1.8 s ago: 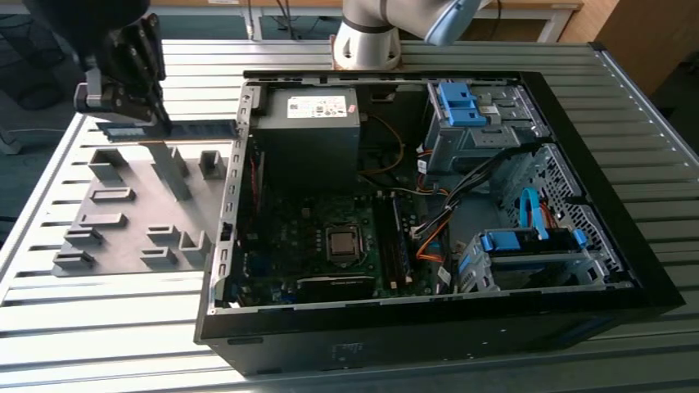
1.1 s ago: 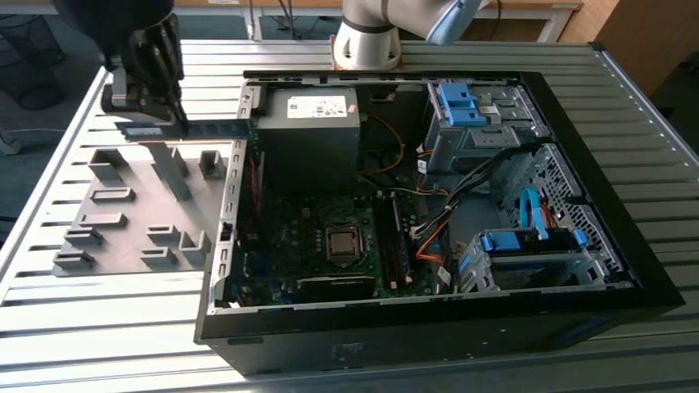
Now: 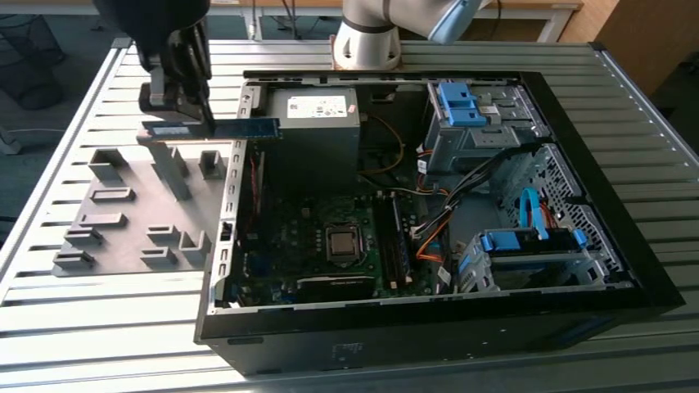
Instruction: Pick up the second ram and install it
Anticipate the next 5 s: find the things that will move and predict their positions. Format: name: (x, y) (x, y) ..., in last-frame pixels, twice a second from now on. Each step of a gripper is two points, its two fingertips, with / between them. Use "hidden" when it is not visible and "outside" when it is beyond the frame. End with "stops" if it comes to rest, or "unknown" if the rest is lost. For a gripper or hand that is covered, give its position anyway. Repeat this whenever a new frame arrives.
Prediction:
blue RAM stick: (212, 130) (222, 129) (234, 129) (245, 129) (256, 129) (266, 129) (279, 128) (291, 128) (303, 128) (316, 127) (329, 127)
gripper: (207, 135)/(207, 137) (218, 135)/(218, 137) (228, 134)/(228, 137) (239, 134)/(238, 137) (249, 134)/(249, 137) (260, 134)/(260, 136) (272, 134)/(272, 136) (284, 133)/(284, 136) (296, 133)/(296, 136) (309, 133)/(309, 135) (321, 133)/(321, 135)

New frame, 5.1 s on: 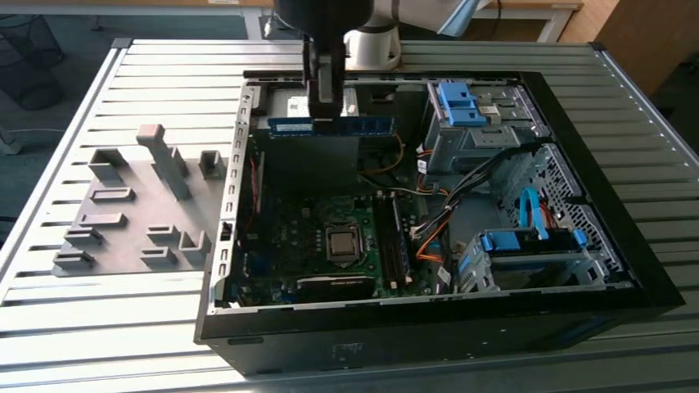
blue RAM stick: (332, 127) (344, 127) (356, 127) (369, 127) (381, 126) (393, 126) (401, 126) (407, 126) stops
gripper: (323, 133)/(323, 135) (335, 132)/(335, 135) (347, 132)/(347, 135) (359, 132)/(359, 134) (370, 132)/(370, 134) (382, 131)/(382, 134) (393, 131)/(393, 134) stops

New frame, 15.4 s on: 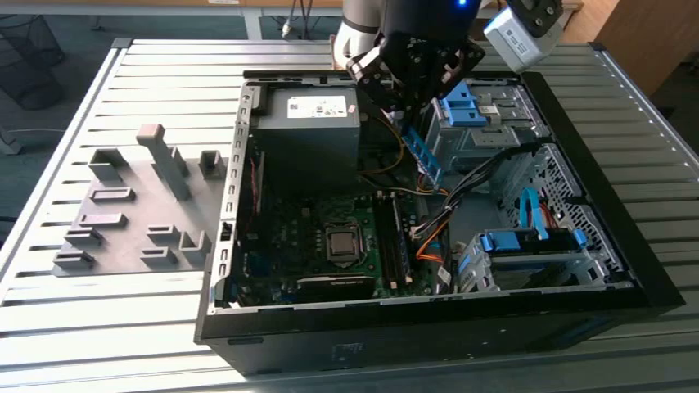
blue RAM stick: (410, 132) (409, 133) (408, 134) (408, 135) (408, 135) (408, 135) (408, 138) (408, 141) (411, 144) (412, 148) (413, 151)
gripper: (404, 134)/(401, 135) (404, 134)/(401, 135) (405, 135)/(401, 136) (405, 136)/(402, 136) (405, 136)/(402, 137) (406, 136)/(402, 137) (407, 137)/(404, 137) (407, 141)/(404, 141) (408, 144)/(405, 144) (412, 146)/(409, 146) (411, 149)/(408, 149)

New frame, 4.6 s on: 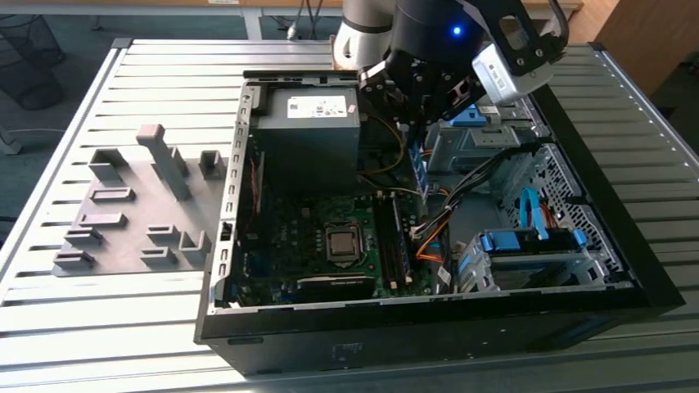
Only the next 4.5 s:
blue RAM stick: (413, 148) (413, 152) (412, 155) (412, 158) (411, 162) (411, 166) (411, 169) (410, 172) stops
gripper: (412, 147)/(409, 147) (411, 150)/(407, 150) (410, 153)/(407, 153) (410, 156)/(406, 156) (409, 160)/(406, 160) (409, 163)/(405, 163) (408, 165)/(405, 165) (407, 168)/(404, 168) stops

